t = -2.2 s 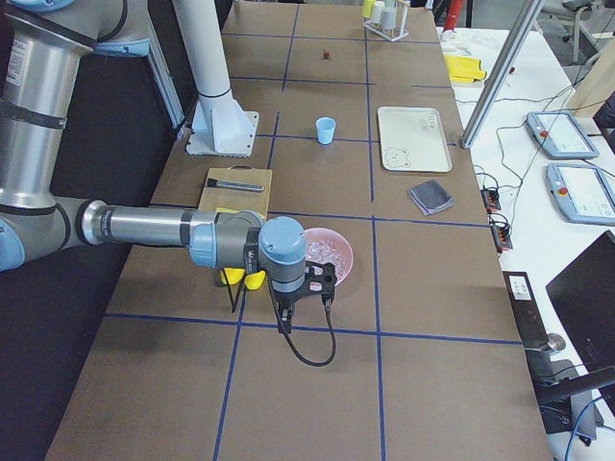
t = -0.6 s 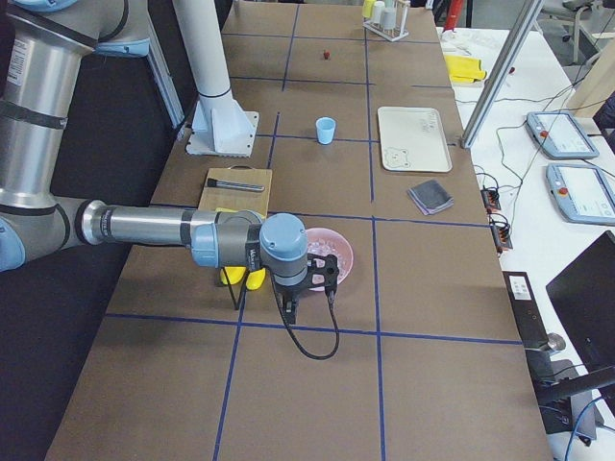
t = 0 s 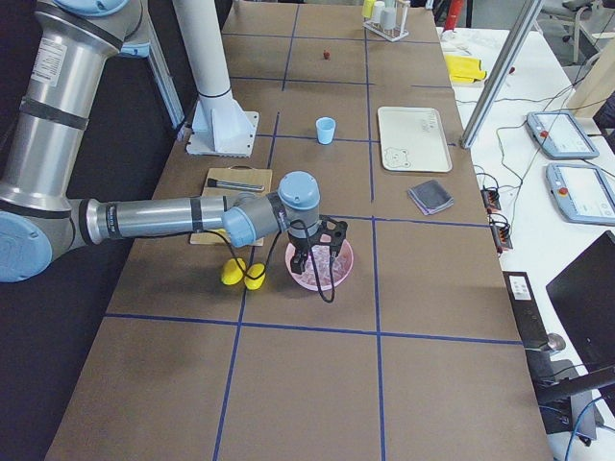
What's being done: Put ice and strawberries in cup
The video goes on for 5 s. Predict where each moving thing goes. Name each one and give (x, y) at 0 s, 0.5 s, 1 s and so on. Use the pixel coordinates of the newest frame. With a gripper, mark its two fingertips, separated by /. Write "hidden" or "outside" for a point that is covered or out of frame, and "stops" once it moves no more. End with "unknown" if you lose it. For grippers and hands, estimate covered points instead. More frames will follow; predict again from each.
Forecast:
clear ice cube: hidden (303, 254) (303, 254) (303, 254) (303, 254) (303, 254) (302, 246) (303, 232) (315, 170) (316, 129) (315, 119)
robot's right gripper: (311, 245)/(302, 272) (318, 230)/(303, 249) (325, 226)/(308, 242) (324, 232)/(307, 247) (321, 236)/(305, 250) (320, 242)/(306, 253) (316, 246)/(310, 251) (318, 229)/(313, 233) (329, 172)/(325, 176) (326, 127)/(323, 131) (322, 117)/(319, 121)

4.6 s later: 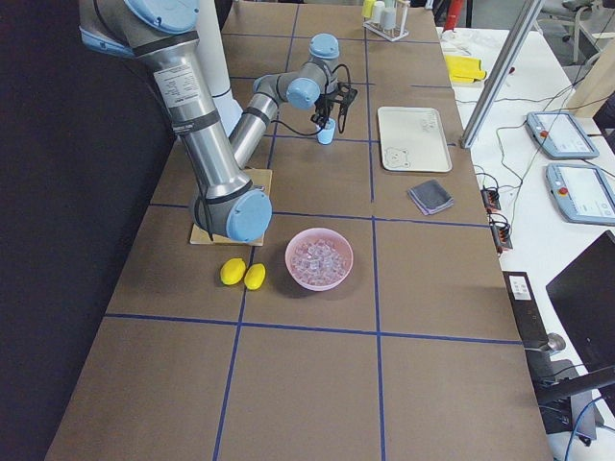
robot's right gripper: (325, 123)/(323, 127) (321, 117)/(319, 121) (326, 118)/(324, 121) (331, 119)/(327, 126) (332, 108)/(322, 124) (338, 102)/(325, 117) (347, 130)/(334, 146) (338, 168)/(330, 188) (324, 214)/(324, 237) (325, 235)/(329, 260) (321, 239)/(325, 263)

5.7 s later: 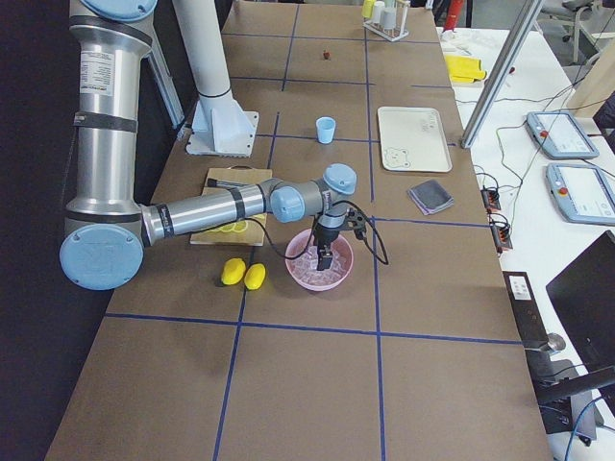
clear ice cube: (318, 273) (318, 273) (318, 272) (318, 267) (317, 262) (318, 240) (319, 206) (319, 173) (320, 139) (321, 119) hidden
robot's right gripper: (316, 247)/(320, 270) (313, 253)/(316, 274) (311, 256)/(314, 274) (311, 259)/(313, 272) (313, 260)/(314, 266) (308, 240)/(309, 246) (325, 188)/(325, 193) (328, 128)/(327, 132) (326, 112)/(325, 116) (326, 117)/(324, 122) (328, 111)/(322, 125)

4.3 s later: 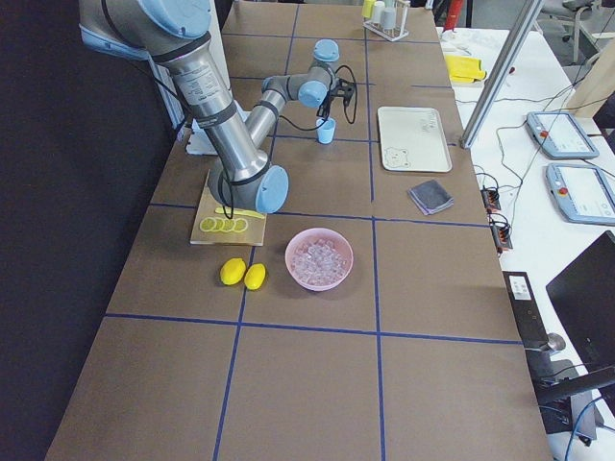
robot's right gripper: (326, 115)/(324, 120) (327, 114)/(322, 124) (329, 110)/(321, 125) (339, 117)/(331, 133) (339, 149)/(335, 171) (333, 191)/(337, 214) (331, 222)/(340, 243) (328, 239)/(339, 259) (326, 247)/(336, 267) (326, 251)/(335, 269) (326, 253)/(334, 269)

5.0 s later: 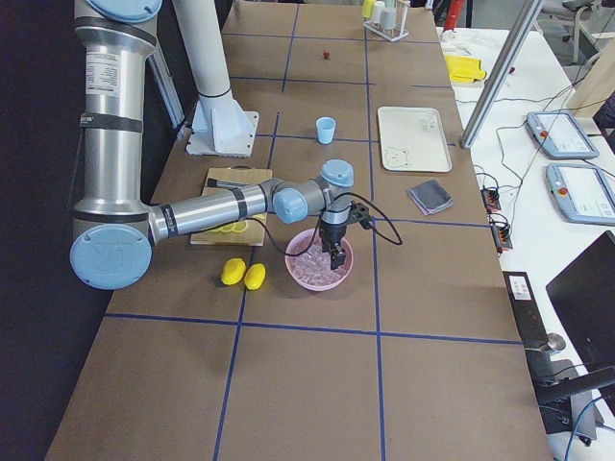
clear ice cube: (336, 267) (336, 266) (335, 263) (335, 230) (334, 197) (328, 155) (323, 128) (322, 123) (322, 119) hidden hidden
robot's right gripper: (326, 253)/(334, 269) (325, 256)/(332, 271) (328, 261)/(330, 266) (327, 253)/(329, 258) (327, 208)/(329, 214) (330, 146)/(329, 152) (328, 122)/(325, 126) (335, 113)/(332, 117) (334, 118)/(330, 121) (334, 118)/(328, 125) (338, 115)/(328, 125)

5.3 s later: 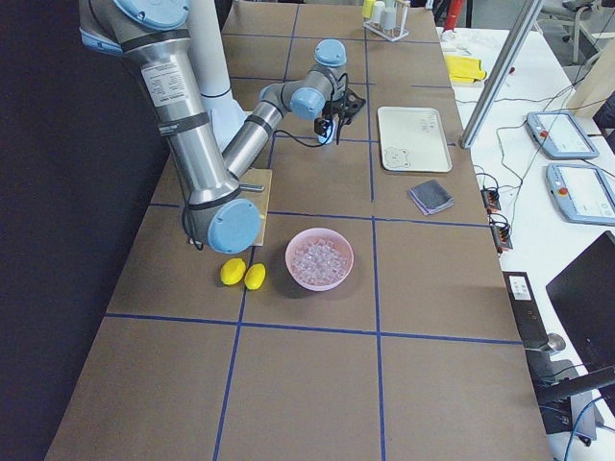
robot's left gripper: outside outside outside outside outside outside outside outside outside outside/(320, 5) (330, 21)/(328, 30)
robot's right gripper: (340, 121)/(325, 138) (326, 178)/(313, 201) (309, 250)/(303, 280) (309, 287)/(310, 321) (299, 296)/(303, 331) (303, 284)/(309, 319) (308, 281)/(316, 315) (302, 290)/(310, 325) (305, 296)/(312, 330) stops

